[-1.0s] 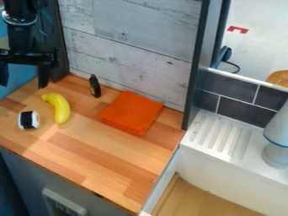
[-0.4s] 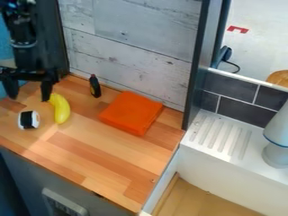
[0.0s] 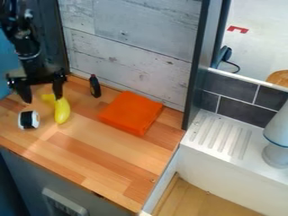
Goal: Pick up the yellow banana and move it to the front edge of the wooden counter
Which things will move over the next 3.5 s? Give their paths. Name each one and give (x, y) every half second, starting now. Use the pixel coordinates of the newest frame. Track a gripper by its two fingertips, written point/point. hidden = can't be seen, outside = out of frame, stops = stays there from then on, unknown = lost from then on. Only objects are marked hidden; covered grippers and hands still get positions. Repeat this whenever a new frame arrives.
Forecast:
yellow banana: (59, 107) (59, 107) (59, 107) (60, 105) (63, 93) (60, 84) (81, 140) (98, 163)
black robot gripper: (28, 103)/(58, 99) (33, 104)/(61, 97) (44, 108)/(71, 101) (51, 109)/(74, 103) (54, 97)/(74, 92) (51, 87)/(72, 83) (72, 141)/(95, 139) (89, 163)/(112, 164)

